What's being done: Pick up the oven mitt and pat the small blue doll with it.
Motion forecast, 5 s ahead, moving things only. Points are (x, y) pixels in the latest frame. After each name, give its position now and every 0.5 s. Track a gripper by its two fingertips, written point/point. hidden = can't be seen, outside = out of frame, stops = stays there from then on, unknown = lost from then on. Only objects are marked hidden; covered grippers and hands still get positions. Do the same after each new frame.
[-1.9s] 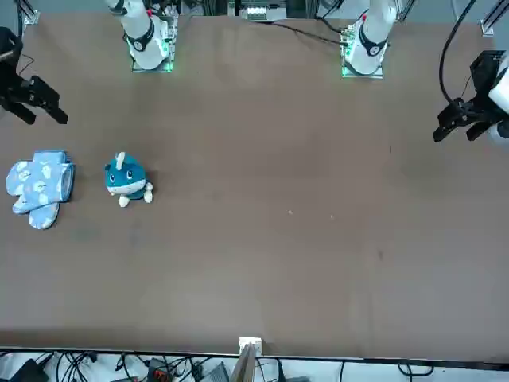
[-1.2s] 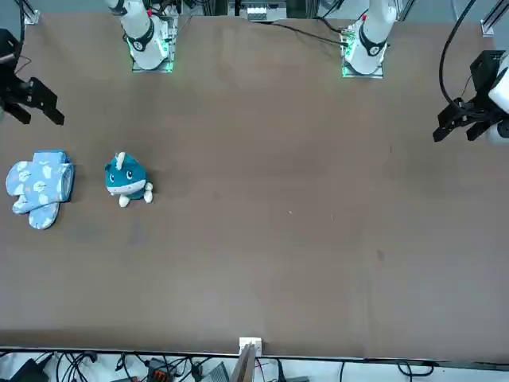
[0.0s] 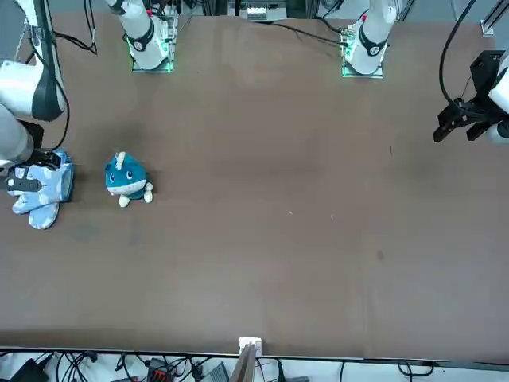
light blue patterned oven mitt: (40, 184) (40, 184) (40, 184) (40, 184) (40, 184) (32, 182) (22, 180) (33, 176) (58, 171) (83, 176) (84, 197)
left gripper: (56, 174)/(60, 161) (63, 181)/(68, 167) (67, 185)/(71, 172) (66, 185)/(69, 174) (66, 182)/(68, 177) (56, 179)/(57, 176) (39, 175)/(40, 172) (38, 170)/(39, 166) (49, 166)/(50, 162) (72, 174)/(73, 170) (74, 193)/(76, 189)

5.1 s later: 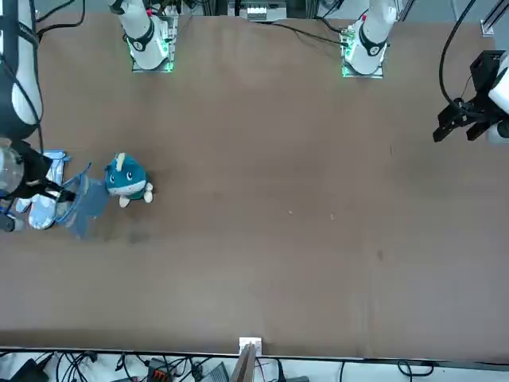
light blue patterned oven mitt: (83, 203) (75, 188) (77, 177) (93, 183) (87, 202) (71, 184) (87, 171) (94, 182) (75, 193) (24, 183) (0, 177)
left gripper: (73, 198)/(75, 194) (65, 187)/(67, 183) (64, 176)/(65, 172) (85, 187)/(86, 183) (76, 200)/(78, 196) (66, 186)/(67, 182) (80, 174)/(81, 170) (88, 183)/(89, 179) (68, 191)/(69, 187) (23, 181)/(24, 177) outside

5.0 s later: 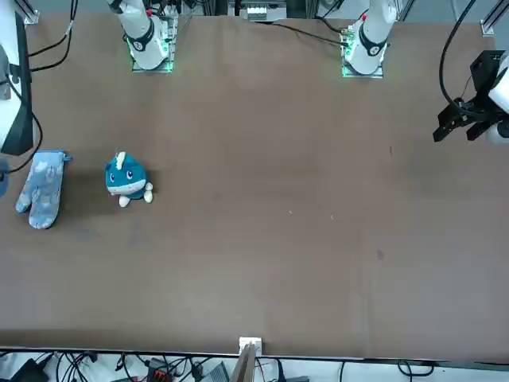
light blue patterned oven mitt: (0, 177) hidden hidden hidden (24, 194) (27, 195) stops
left gripper: outside outside outside outside (47, 189)/(48, 186) (53, 192)/(54, 186) (55, 196)/(57, 185) (62, 198)/(65, 183) (57, 194)/(65, 181) (38, 182)/(58, 177) (18, 169)/(52, 174)

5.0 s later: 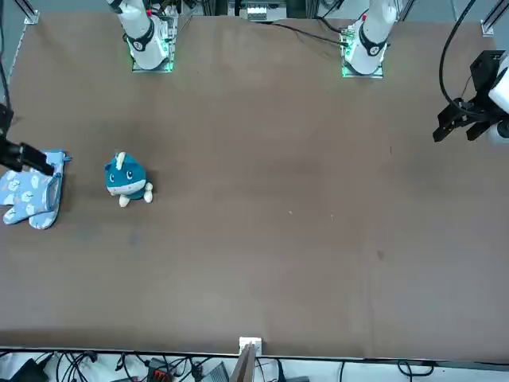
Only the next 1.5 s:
left gripper: (18, 169)/(52, 174) (25, 146)/(58, 148) (28, 129)/(61, 129) (29, 121)/(63, 119)

